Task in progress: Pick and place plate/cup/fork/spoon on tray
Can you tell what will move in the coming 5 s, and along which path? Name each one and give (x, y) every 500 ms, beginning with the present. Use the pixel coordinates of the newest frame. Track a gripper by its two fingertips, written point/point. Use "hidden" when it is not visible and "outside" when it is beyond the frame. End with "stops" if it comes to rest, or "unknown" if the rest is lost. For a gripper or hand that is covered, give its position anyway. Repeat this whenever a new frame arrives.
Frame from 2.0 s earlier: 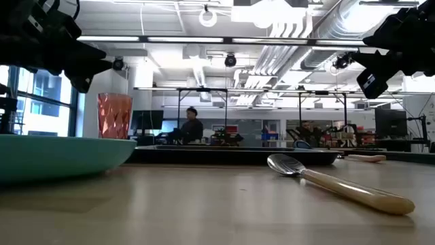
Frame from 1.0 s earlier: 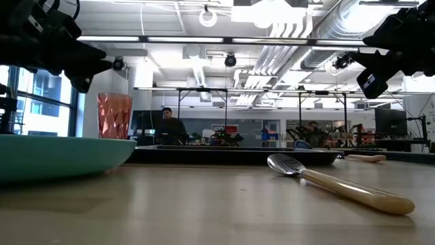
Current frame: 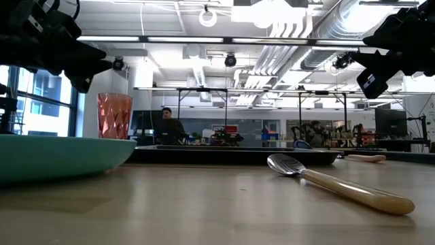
robot's left gripper: (112, 67)/(107, 59) (112, 67)/(107, 59) (113, 67)/(109, 59) (118, 75)/(118, 65) (120, 65)/(120, 55) (121, 58)/(121, 48) (119, 44)/(119, 34) (114, 10)/(115, 1) (131, 12)/(135, 8) (133, 42)/(139, 40) (131, 71)/(138, 69)
robot's right gripper: (363, 44)/(354, 56) (363, 44)/(354, 56) (363, 44)/(354, 56) (363, 44)/(353, 56) (363, 43)/(354, 56) (342, 55)/(338, 66) (339, 57)/(336, 69) (336, 60)/(334, 71) stops

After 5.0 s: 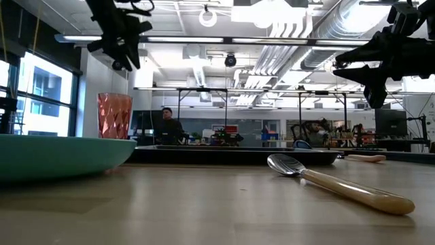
red faceted cup: (115, 128) (115, 128) (115, 128) (115, 128) (122, 119) (139, 96) (156, 78) (172, 81) (175, 94) (169, 116) (168, 120)
robot's left gripper: (131, 71)/(138, 69) (129, 88)/(136, 87) (126, 98)/(133, 98) (126, 108)/(132, 109) (129, 107)/(129, 108) (142, 86)/(142, 86) (169, 53)/(170, 53) (181, 53)/(181, 53) (181, 83)/(181, 83) (177, 100)/(178, 100) (176, 107)/(176, 107)

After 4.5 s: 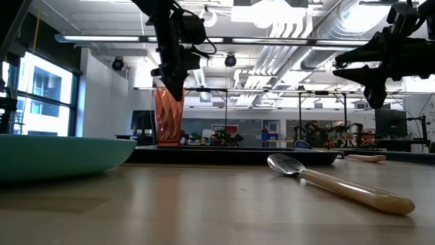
red faceted cup: (169, 116) (168, 120) (167, 125) stops
robot's left gripper: (177, 100)/(178, 100) (176, 107)/(176, 107) (177, 107)/(177, 107) (176, 107)/(178, 107) (175, 105)/(181, 105) (173, 88)/(178, 88) (173, 59)/(178, 57) (170, 49)/(174, 45) (160, 63)/(164, 59) (166, 61)/(171, 57) (166, 61)/(171, 57)
robot's right gripper: (336, 61)/(334, 72) (336, 61)/(334, 72) (336, 61)/(334, 72) (336, 61)/(334, 72) (336, 61)/(334, 72) (336, 61)/(334, 72) (339, 30)/(335, 42) (342, 13)/(340, 24) (355, 29)/(359, 37) (368, 57)/(375, 61) (371, 85)/(380, 87)

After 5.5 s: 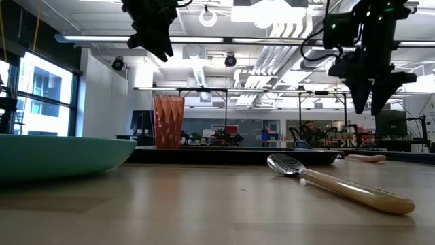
fork with pink handle: (359, 157) (359, 157) (359, 157) (359, 157) (359, 157) (345, 133) (314, 99) (296, 71) (303, 96) (304, 131) (307, 143)
robot's right gripper: (359, 116)/(372, 117) (358, 140)/(371, 140) (358, 157)/(371, 155) (360, 162)/(367, 161) (361, 160)/(363, 160) (342, 135)/(344, 136) (309, 98)/(311, 99) (294, 70)/(295, 71) (299, 99)/(301, 99) (301, 133)/(303, 133) (304, 145)/(307, 145)

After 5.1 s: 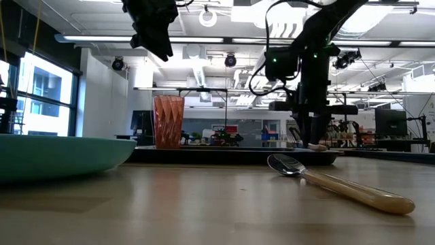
fork with pink handle: (308, 146) (305, 151) stops
robot's left gripper: (167, 61)/(171, 57) (167, 61)/(171, 57) (167, 61)/(171, 57) (167, 61)/(171, 57) (167, 61)/(171, 57) (166, 61)/(170, 56) (142, 59)/(142, 53) (115, 65)/(113, 60) (74, 95)/(66, 93) (54, 123)/(45, 124) (61, 130)/(54, 132)
robot's right gripper: (307, 148)/(310, 148) (303, 152)/(306, 153) (303, 157)/(306, 157) (300, 157)/(309, 158) (297, 150)/(306, 151) (283, 114)/(291, 118) (279, 89)/(286, 95) (274, 72)/(281, 80) (277, 54)/(282, 62) stops

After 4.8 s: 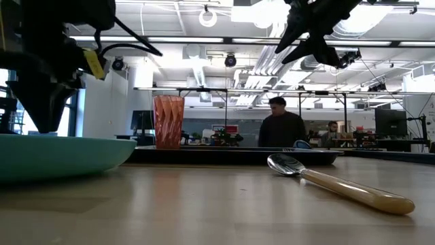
green plate: (39, 158) (39, 158) (39, 158) (39, 156) (53, 155) (138, 93) (208, 77) (237, 79) (237, 83) (234, 78) (234, 100)
robot's left gripper: (56, 130)/(49, 132) (65, 132)/(58, 133) (54, 148)/(47, 149) (48, 152)/(47, 152) (61, 138)/(61, 138) (138, 99)/(138, 99) (184, 84)/(184, 84) (186, 96)/(186, 96) (185, 97)/(185, 97) (184, 82)/(184, 82) (184, 105)/(184, 105)
robot's right gripper: (277, 54)/(282, 62) (277, 54)/(282, 62) (277, 54)/(282, 62) (276, 54)/(281, 62) (275, 53)/(281, 61) (274, 52)/(280, 61) (267, 46)/(272, 54) (270, 58)/(276, 64) (273, 63)/(278, 68) (275, 66)/(280, 71) (278, 67)/(283, 72)

